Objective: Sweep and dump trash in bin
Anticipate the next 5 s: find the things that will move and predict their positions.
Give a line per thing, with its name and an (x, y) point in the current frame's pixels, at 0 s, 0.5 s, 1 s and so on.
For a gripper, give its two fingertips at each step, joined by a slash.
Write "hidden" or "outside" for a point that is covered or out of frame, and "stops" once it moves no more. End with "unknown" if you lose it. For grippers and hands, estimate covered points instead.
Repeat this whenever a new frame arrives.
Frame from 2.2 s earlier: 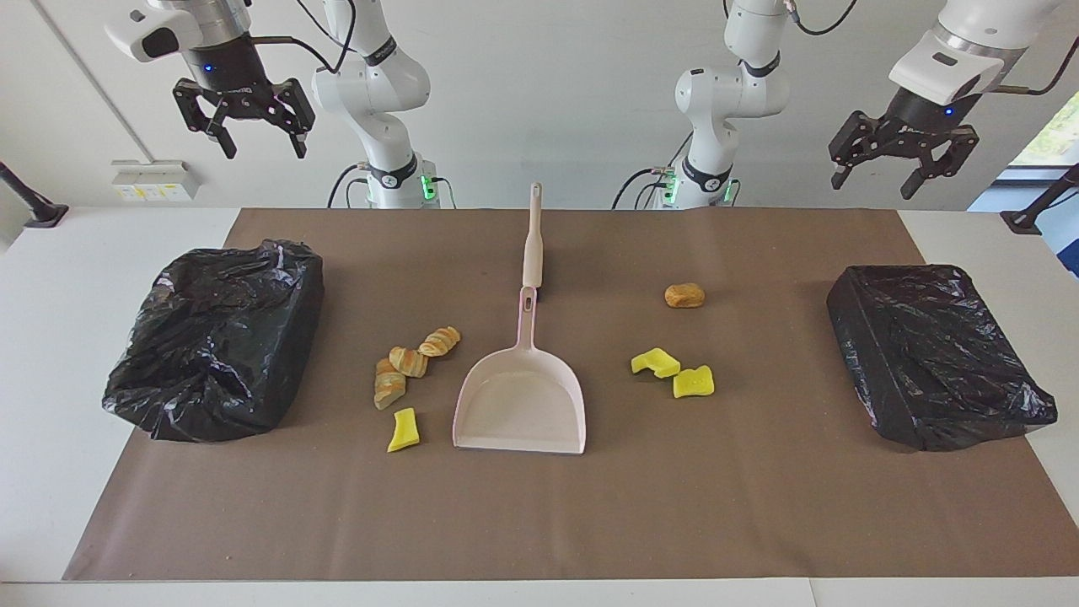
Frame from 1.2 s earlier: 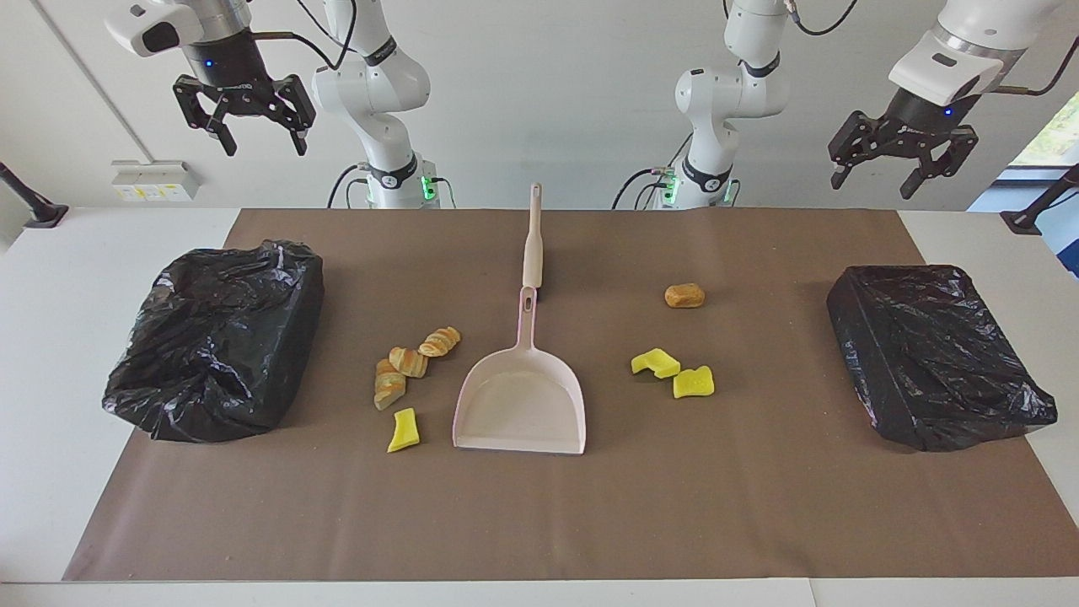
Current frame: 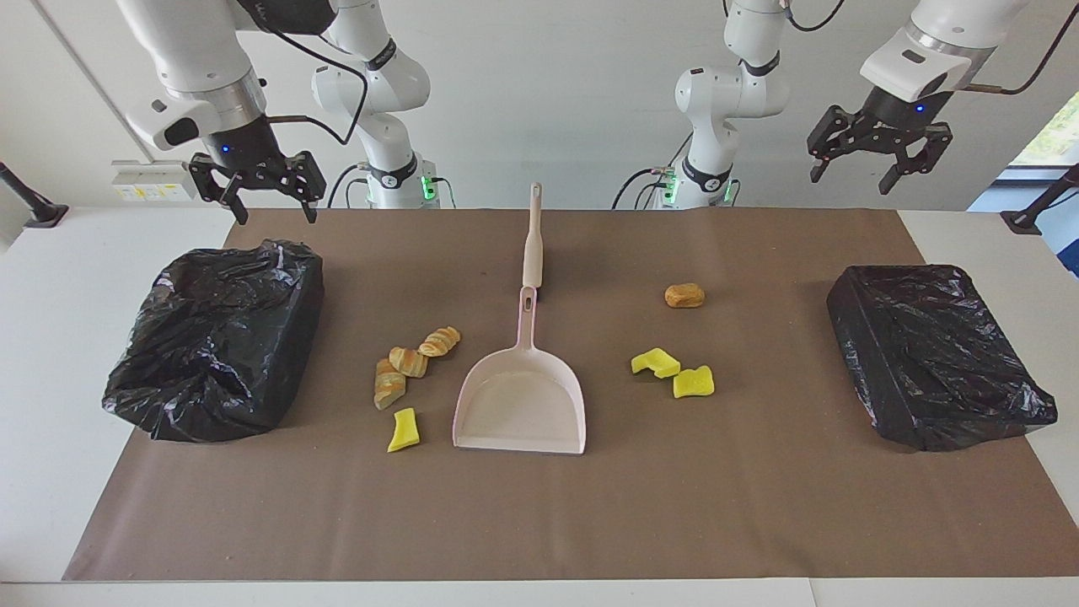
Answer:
pink dustpan: (521, 393) (521, 393) (521, 393) (521, 393) (521, 393) (521, 393) (521, 393) (521, 393) (521, 393) (522, 389) (533, 367)
beige hand brush: (533, 246) (533, 246) (533, 246) (533, 246) (533, 246) (533, 246) (533, 246) (535, 245) (559, 242) (630, 246) (683, 248)
robot's left gripper: (795, 179)/(858, 189) (692, 176)/(747, 187) (600, 187)/(648, 195) (550, 186)/(592, 193) (519, 205)/(557, 213) (518, 208)/(556, 215) (519, 212)/(556, 218) (528, 217)/(545, 219) (554, 213)/(565, 213) (624, 203)/(636, 200) (651, 213)/(661, 206)
robot's right gripper: (253, 234)/(316, 233) (268, 272)/(329, 270) (296, 276)/(356, 271) (312, 276)/(371, 271) (383, 270)/(439, 264) (429, 287)/(480, 282) (482, 317)/(530, 319) (504, 324)/(549, 328) (498, 315)/(543, 319) (514, 318)/(530, 319) (501, 287)/(518, 283)

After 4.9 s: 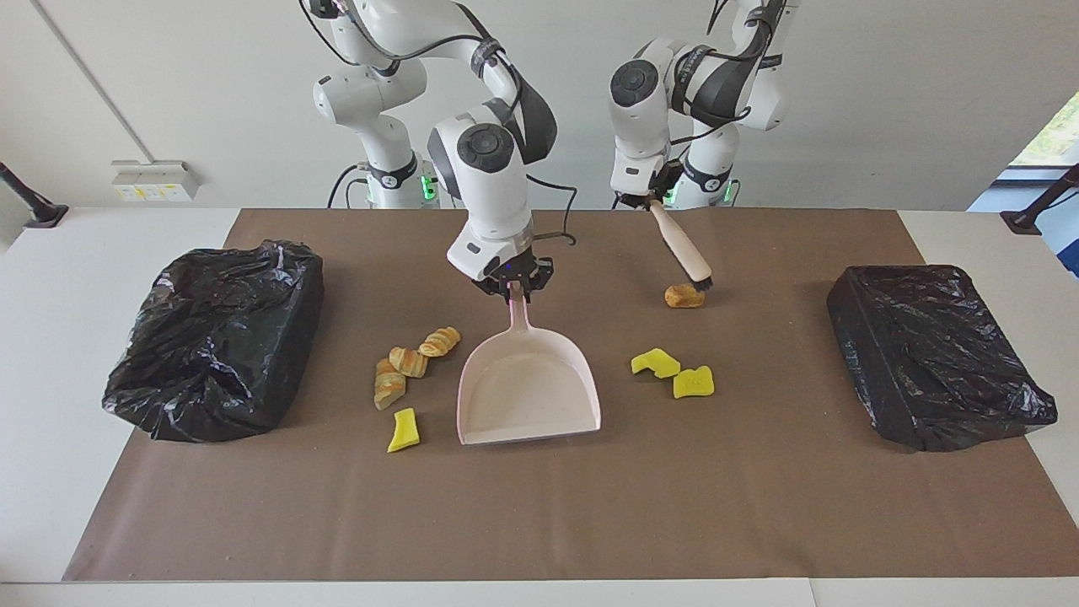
pink dustpan: (526, 378) (554, 335) (561, 334) (568, 338) (569, 339) (567, 340) (569, 338) (573, 330) stops
beige hand brush: (679, 246) (695, 254) (697, 273) (697, 295) (676, 305) (639, 312) (602, 314) (675, 345) (730, 366) (703, 369) (645, 351)
brown bread roll: (683, 295) (683, 295) (682, 297) (676, 310) (656, 317) (623, 323) (576, 324) (571, 316) stops
yellow sponge piece: (656, 363) (656, 363) (656, 363) (656, 363) (647, 366) (624, 373) (605, 387) (602, 381) (602, 379) (599, 382) (589, 376)
yellow sponge piece: (693, 383) (693, 383) (693, 383) (693, 383) (693, 383) (693, 383) (693, 383) (693, 383) (693, 383) (670, 376) (612, 350)
robot's left gripper: (648, 209)/(659, 204) (653, 227)/(661, 220) (656, 246)/(664, 239) (657, 267)/(666, 261) (646, 273)/(656, 270) (611, 270)/(622, 270) (579, 266)/(591, 268) (657, 293)/(669, 295) (732, 323)/(746, 323) (711, 326)/(724, 328) (650, 304)/(662, 308)
robot's right gripper: (507, 298)/(524, 296) (481, 286)/(493, 276) (487, 302)/(494, 290) (496, 309)/(502, 298) (497, 311)/(503, 299) (495, 308)/(502, 296) (497, 302)/(505, 291) (501, 293)/(509, 281) (502, 292)/(510, 281) (502, 292)/(511, 280) (509, 286)/(519, 276)

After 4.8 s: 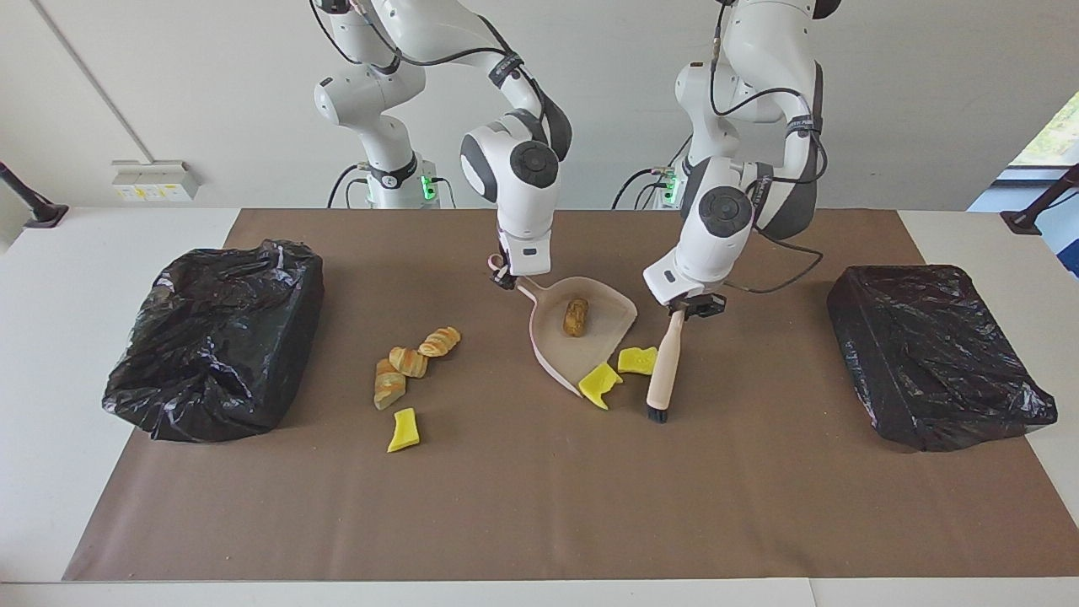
pink dustpan: (577, 329) (577, 329) (577, 329) (548, 331) (501, 335) (413, 340) (296, 305) (192, 273) (182, 272) (173, 263) (170, 248)
beige hand brush: (666, 363) (609, 331) (635, 329) (652, 332) (649, 322) (601, 284) (568, 252) stops
brown bread roll: (575, 317) (572, 304) (572, 303) (545, 305) (501, 309) (420, 312) (300, 280) (209, 258) (248, 267) (272, 271) (283, 271)
yellow sponge piece: (599, 384) (573, 363) (573, 363) (538, 367) (485, 375) (392, 384) (288, 349) (214, 318) (225, 319) (240, 322) (251, 324)
yellow sponge piece: (637, 359) (569, 334) (568, 334) (537, 335) (489, 338) (402, 343) (289, 311) (201, 285) (213, 286) (230, 292) (241, 297)
robot's left gripper: (672, 313)/(684, 317) (622, 289)/(633, 294) (645, 283)/(657, 287) (663, 290)/(676, 292) (632, 279)/(644, 278) (575, 237)/(587, 236) (546, 212)/(557, 211) (548, 212)/(558, 211) (551, 219)/(563, 218) (555, 232)/(596, 233) (599, 238)/(648, 246)
robot's right gripper: (509, 287)/(518, 276) (509, 286)/(519, 276) (509, 286)/(519, 276) (503, 284)/(513, 273) (438, 279)/(452, 269) (323, 279)/(339, 268) (180, 251)/(194, 238) (84, 231)/(97, 216) (75, 242)/(82, 226) (69, 228)/(72, 211) (84, 183)/(93, 167)

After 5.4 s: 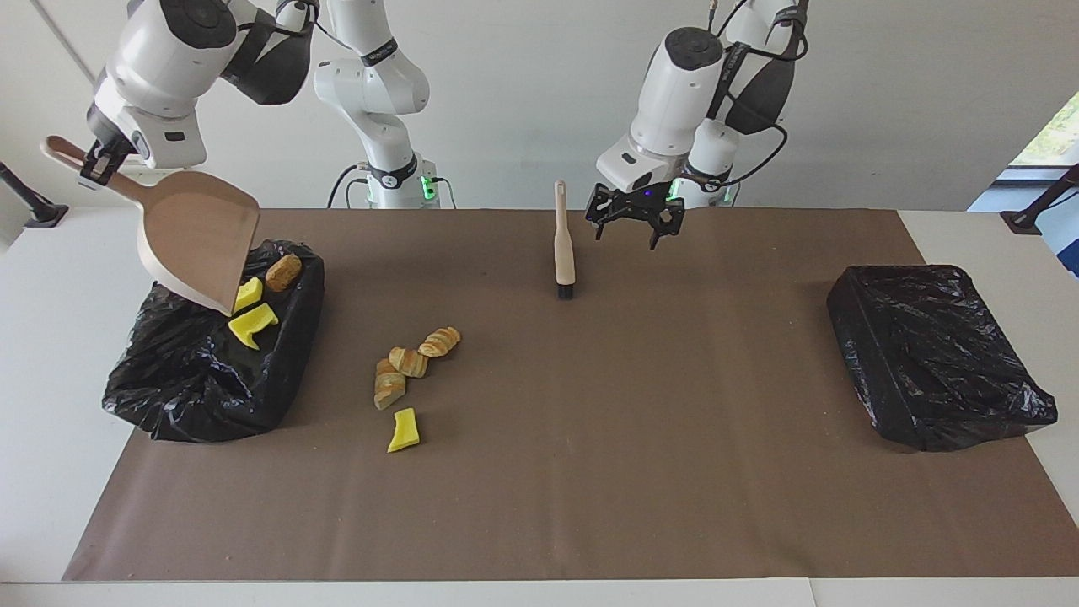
pink dustpan: (191, 233) (302, 302) (441, 357) (531, 390) (556, 401) (573, 408) stops
robot's left gripper: (693, 220)/(752, 230) (789, 172)/(857, 181) (828, 170)/(897, 177) (844, 156)/(913, 162) (844, 155)/(913, 160) (844, 155)/(913, 160) (844, 155)/(913, 160) (839, 153)/(908, 159) (823, 123)/(892, 130) (776, 173)/(843, 185) (660, 266)/(717, 279)
robot's right gripper: (176, 206)/(193, 196) (317, 249)/(337, 245) (454, 292)/(472, 291) (561, 323)/(577, 323) (562, 330)/(587, 331) (547, 308)/(595, 311) (548, 223)/(593, 223) (539, 190)/(579, 189) (538, 199)/(576, 199) (544, 204)/(581, 203) (551, 202)/(569, 202)

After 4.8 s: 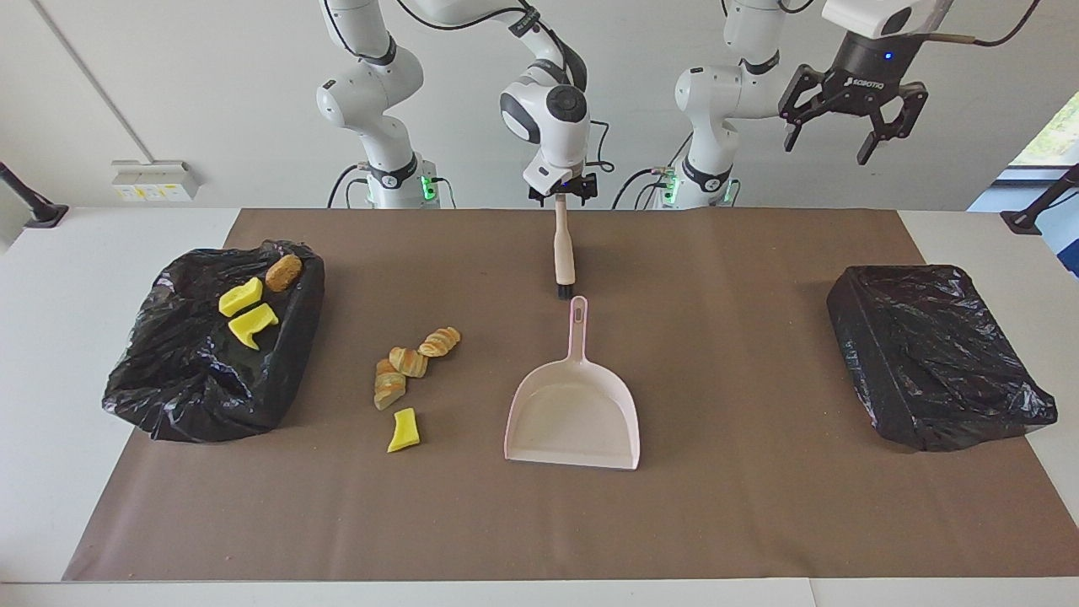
pink dustpan: (573, 408) (573, 408) (573, 408) (573, 408) (573, 408) (573, 408) (576, 413) (585, 403) (591, 375) (569, 350) (563, 346)
beige hand brush: (563, 248) (553, 245) (530, 239) (484, 245) (367, 309) (372, 327) (356, 324) (354, 324) (405, 307) (461, 299) (476, 290)
striped croissant: (438, 342) (438, 342) (438, 342) (438, 342) (438, 342) (438, 342) (438, 342) (438, 342) (458, 341) (490, 341) (507, 338)
striped croissant: (408, 361) (408, 361) (408, 361) (408, 361) (408, 361) (408, 361) (408, 361) (408, 361) (435, 362) (452, 369) (455, 371)
striped croissant: (389, 384) (389, 384) (389, 384) (389, 384) (389, 384) (389, 384) (389, 384) (389, 384) (405, 377) (420, 371) (423, 369)
robot's left gripper: (699, 241)/(758, 255) (613, 292)/(666, 304) (556, 330)/(604, 337) (559, 335)/(605, 342) (560, 333)/(604, 339) (570, 336)/(592, 339) (587, 338)/(602, 342) (622, 324)/(635, 332) (652, 325)/(661, 337) (624, 309)/(630, 321) (625, 313)/(631, 325)
robot's right gripper: (547, 203)/(575, 202) (546, 199)/(557, 199) (500, 184)/(511, 184) (416, 202)/(428, 202) (362, 255)/(375, 255) (371, 270)/(383, 269) (355, 264)/(369, 264) (364, 259)/(376, 260) (402, 249)/(414, 248) (453, 240)/(464, 238) (476, 233)/(487, 231)

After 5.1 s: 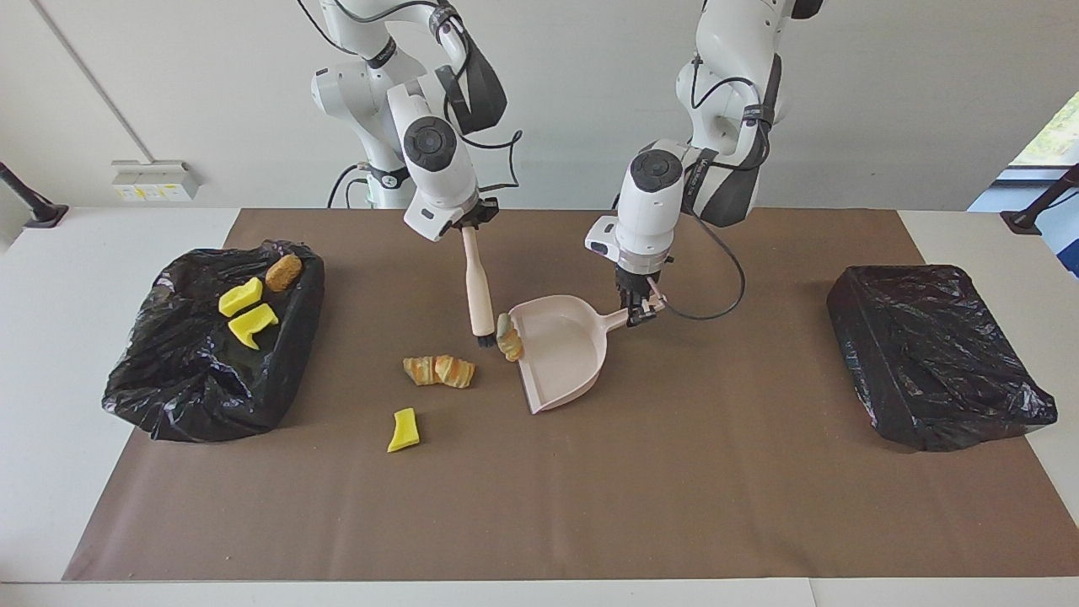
beige hand brush: (477, 288) (397, 338) (373, 353) (464, 329) (503, 311) (434, 358) (384, 401) (434, 387) (494, 343) (453, 339) (400, 363)
yellow sponge piece: (405, 430) (405, 430) (405, 430) (405, 430) (405, 430) (405, 430) (403, 431) (449, 405) (504, 377) (457, 405) (450, 406)
striped croissant: (509, 337) (497, 340) (496, 341) (531, 325) (560, 325) (565, 326) stops
striped croissant: (455, 371) (455, 371) (455, 371) (505, 353) (541, 348) (547, 348) stops
striped croissant: (423, 369) (423, 369) (423, 369) (498, 379) (520, 382) (521, 384) (521, 384) (533, 382) (554, 378) stops
robot's right gripper: (466, 229)/(478, 227) (383, 271)/(396, 270) (364, 283)/(378, 281) (440, 271)/(452, 269) (494, 254)/(505, 251) (425, 281)/(438, 279) (356, 347)/(370, 344) (416, 324)/(428, 320) (479, 272)/(491, 268) (445, 276)/(458, 272) (360, 315)/(373, 312)

